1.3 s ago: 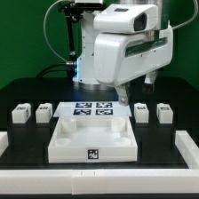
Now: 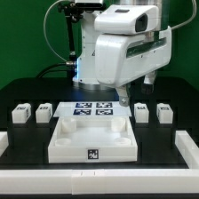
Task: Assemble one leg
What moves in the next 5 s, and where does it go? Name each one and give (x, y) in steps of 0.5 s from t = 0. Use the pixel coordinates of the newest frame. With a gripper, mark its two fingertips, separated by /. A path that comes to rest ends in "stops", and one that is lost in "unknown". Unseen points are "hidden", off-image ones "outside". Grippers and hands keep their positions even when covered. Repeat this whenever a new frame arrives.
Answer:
white square tabletop: (93, 140) (93, 140) (93, 140) (93, 140) (94, 141) (95, 142) (117, 146) (136, 150) (143, 152) stops
robot gripper: (125, 106)/(147, 94) (115, 115)/(130, 102) (105, 124)/(112, 109) (95, 133)/(95, 117) (95, 130)/(95, 120) (94, 127)/(94, 124) (115, 129)/(114, 126) (131, 135)/(130, 131) (137, 139)/(135, 132) (138, 142)/(134, 129) (138, 143)/(133, 127)

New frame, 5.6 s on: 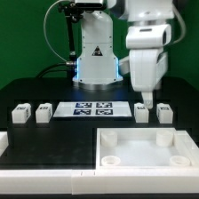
white table leg with tags: (165, 113) (165, 113) (165, 113) (165, 113) (165, 113) (165, 113) (167, 113) (170, 113) (170, 108) (168, 86) (170, 81)
robot gripper: (149, 109)/(155, 94) (150, 102)/(175, 94) (151, 104)/(182, 99) (151, 105)/(189, 105) (151, 109)/(187, 108) (151, 114)/(187, 113) (159, 118)/(183, 117) (164, 118)/(178, 118) (164, 112)/(178, 112) (162, 85)/(178, 84) (162, 75)/(182, 72)

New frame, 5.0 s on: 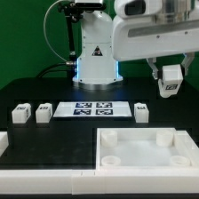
white table leg with tags: (170, 81) (183, 86) (181, 94) (181, 106) (182, 119) (182, 128) (182, 134) (182, 140) (182, 142) stops
robot gripper: (162, 75)/(182, 72) (172, 76)/(192, 72) (170, 83)/(191, 79) (169, 94)/(192, 90) (171, 107)/(194, 103) (171, 116)/(194, 112) (171, 121)/(194, 118) (171, 127)/(194, 124) (170, 128)/(196, 125) (168, 128)/(197, 125) (166, 128)/(197, 124)

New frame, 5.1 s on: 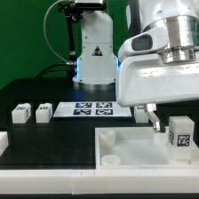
robot gripper: (165, 128)/(197, 124) (170, 129)/(196, 125) (174, 130)/(193, 127) (173, 129)/(190, 134) (170, 129)/(191, 137) (166, 130)/(195, 137) (162, 132)/(197, 137) (168, 133)/(195, 138) (172, 133)/(191, 140) (176, 133)/(187, 145) (170, 129)/(196, 145)

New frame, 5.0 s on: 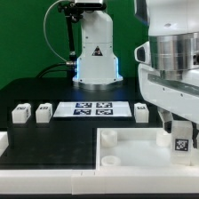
white square tabletop: (143, 152) (143, 152) (143, 152) (144, 152) (144, 152) (143, 152) (143, 152) (143, 152) (143, 152) (143, 150) (141, 147)
robot gripper: (170, 129)/(196, 145) (163, 133)/(197, 138) (169, 135)/(197, 135) (174, 135)/(189, 141) (172, 133)/(192, 144) (169, 132)/(197, 144) (163, 135)/(197, 137) (163, 136)/(194, 137) (169, 134)/(187, 140) (176, 133)/(178, 143) (181, 131)/(170, 142)

